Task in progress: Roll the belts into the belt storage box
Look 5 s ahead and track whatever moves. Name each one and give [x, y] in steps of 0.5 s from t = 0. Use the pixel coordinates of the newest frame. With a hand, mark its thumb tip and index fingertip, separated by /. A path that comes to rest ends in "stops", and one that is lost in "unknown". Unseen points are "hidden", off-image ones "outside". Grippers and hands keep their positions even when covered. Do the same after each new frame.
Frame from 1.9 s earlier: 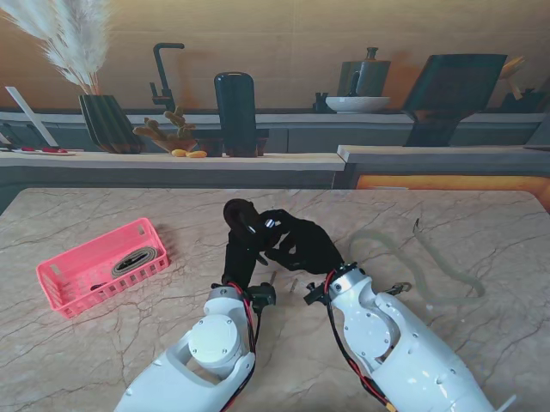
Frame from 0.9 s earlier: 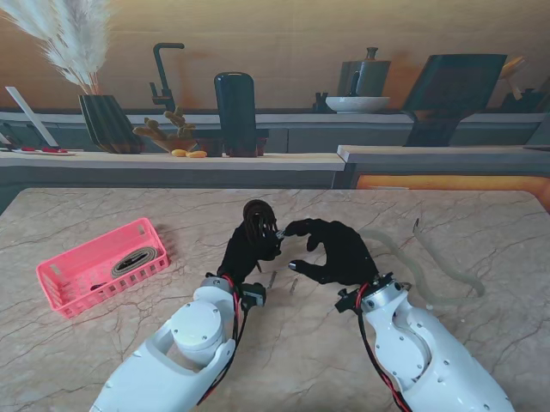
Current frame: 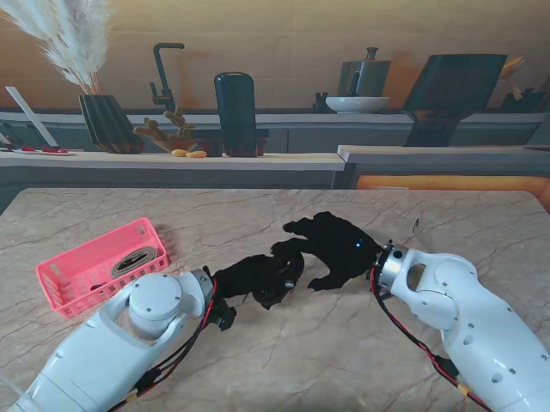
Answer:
dark brown rolled belt: [282, 273] [284, 275] [284, 275] [284, 270] [284, 265] [283, 259] [270, 259] [234, 259] [161, 257] [115, 259] [101, 261]
left robot hand: [290, 284]/[285, 270] [293, 287]/[287, 272] [293, 284]/[286, 270] [291, 285]/[287, 262] [290, 286]/[287, 254] [283, 273]/[282, 246] [271, 276]/[267, 247] [236, 279]/[229, 247] [162, 275]/[156, 243] [118, 276]/[109, 244] [105, 277]/[94, 246]
right robot hand: [309, 287]/[272, 250] [301, 284]/[275, 253] [298, 280]/[277, 256] [294, 277]/[279, 250] [290, 275]/[282, 244] [288, 268]/[281, 240] [286, 259]/[282, 233] [287, 252]/[286, 229] [293, 250]/[293, 230] stops

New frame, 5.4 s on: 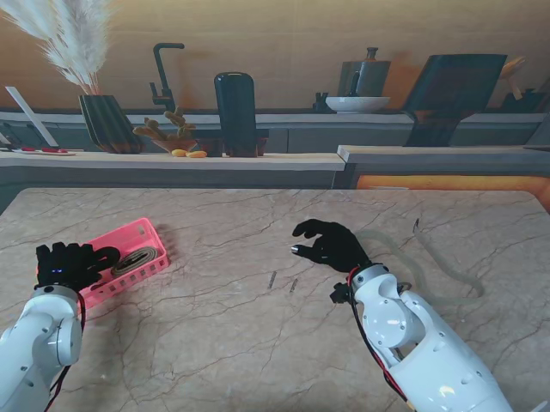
dark brown rolled belt: [98, 262] [96, 264] [100, 262] [102, 265] [105, 268] [109, 267] [105, 270] stops
left robot hand: [101, 277]/[88, 245] [99, 280]/[87, 248] [105, 276]/[89, 248] [108, 279]/[91, 252] [111, 282]/[95, 253] [114, 280]/[100, 251] [111, 281]/[97, 253] [109, 280]/[95, 255] [111, 280]/[97, 253] [122, 277]/[100, 248] [119, 274]/[102, 243]
right robot hand: [292, 249]/[294, 234] [293, 249]/[294, 235] [291, 249]/[294, 235] [294, 246]/[296, 234] [296, 245]/[298, 233] [297, 243]/[298, 232] stops

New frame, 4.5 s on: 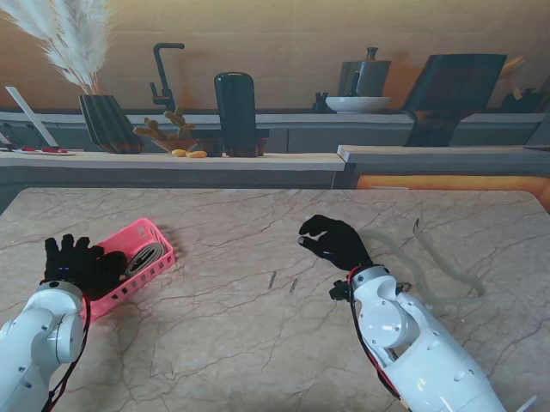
dark brown rolled belt: [106, 270] [103, 273] [98, 276] stops
left robot hand: [122, 277]/[100, 248] [119, 274]/[102, 243] [119, 274]/[101, 264] [121, 274]/[105, 263] [132, 271]/[119, 260] [181, 258]/[173, 249] [234, 253]/[230, 245] [266, 256]/[264, 248] stops
right robot hand: [299, 240]/[300, 233] [299, 240]/[300, 233] [301, 239]/[302, 232] [301, 239]/[302, 232] [302, 240]/[304, 232] [308, 244]/[309, 233] [332, 262]/[324, 249] [364, 286]/[343, 272] [378, 296]/[355, 280] [381, 296]/[359, 279] [378, 285]/[370, 274]

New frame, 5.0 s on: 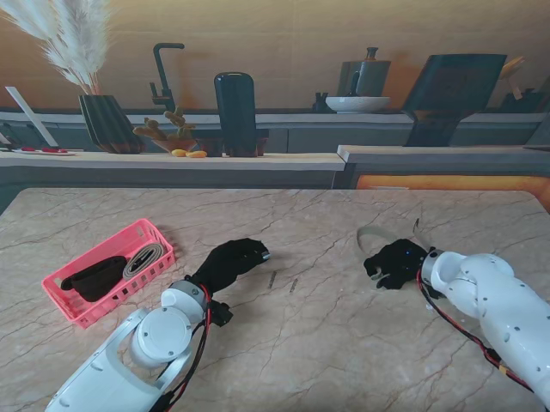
long grey woven belt: [414, 263] [413, 262] [396, 258] [377, 253] [358, 247] [351, 245] [349, 246] [347, 246] [346, 248] [347, 250] [347, 256]
left robot hand: [268, 255]/[266, 249] [266, 254]/[264, 248] [269, 262]/[268, 247] [281, 254]/[273, 234] [294, 242]/[278, 218] [300, 236]/[287, 215] [304, 237]/[293, 222] [308, 243]/[297, 228] [308, 242]/[297, 227] [301, 244]/[293, 232] [294, 243]/[288, 232]
right robot hand: [378, 285]/[370, 274] [371, 288]/[366, 276] [334, 261]/[330, 249] [308, 237]/[306, 222] [283, 212]/[284, 194] [275, 196]/[276, 178] [280, 190]/[284, 171] [281, 189]/[287, 169] [279, 189]/[286, 169] [283, 192]/[290, 173] [283, 208]/[287, 190]

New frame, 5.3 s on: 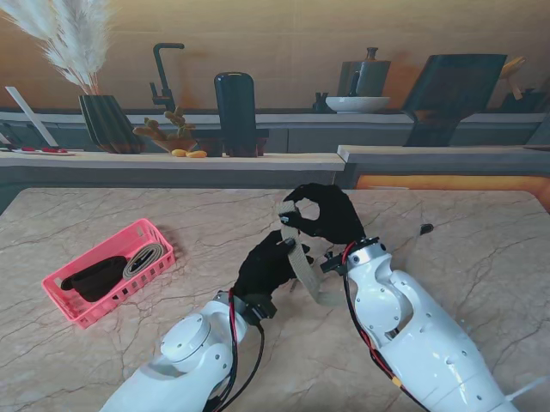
long grey woven belt: [347, 259] [346, 266] [346, 268] [347, 267] [348, 265] [349, 266] [347, 262] [345, 258] [343, 256] [340, 260] [337, 269]
left robot hand: [291, 241]/[285, 231] [273, 229]/[283, 235] [278, 233]/[280, 234] [291, 243]/[279, 232] [300, 251]/[283, 231] [309, 252]/[291, 232] [310, 253]/[292, 232] [311, 254]/[292, 233] [310, 254]/[292, 235] [303, 251]/[293, 239] [283, 240]/[289, 241]
right robot hand: [282, 219]/[284, 201] [282, 237]/[280, 221] [283, 246]/[277, 229] [288, 249]/[279, 227] [299, 245]/[290, 212] [304, 237]/[301, 203] [300, 225]/[299, 197] [296, 214]/[298, 191] [292, 207]/[295, 188] [288, 215]/[288, 196] [283, 240]/[279, 225]

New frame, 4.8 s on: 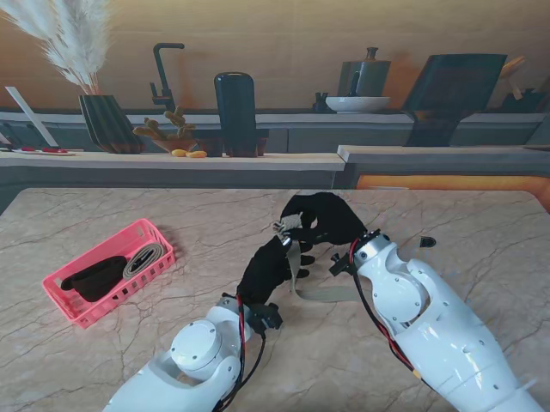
long grey woven belt: [338, 267] [335, 272] [327, 268] [332, 267] [334, 270] [333, 274] [332, 258] [329, 239] [320, 257] [311, 273] [304, 276]
left robot hand: [288, 240]/[292, 239] [274, 239]/[284, 245] [264, 245]/[278, 248] [282, 252]/[286, 247] [312, 275]/[297, 249] [312, 278]/[297, 254] [312, 264]/[294, 245] [306, 253]/[290, 235] [300, 246]/[302, 239] [284, 238]/[294, 244] [273, 245]/[274, 245]
right robot hand: [285, 233]/[282, 218] [280, 251]/[274, 235] [284, 269]/[271, 251] [293, 266]/[283, 242] [305, 245]/[295, 217] [302, 266]/[290, 250] [296, 234]/[299, 211] [307, 197]/[310, 178] [293, 214]/[294, 194] [279, 238]/[275, 219] [276, 258]/[263, 235]

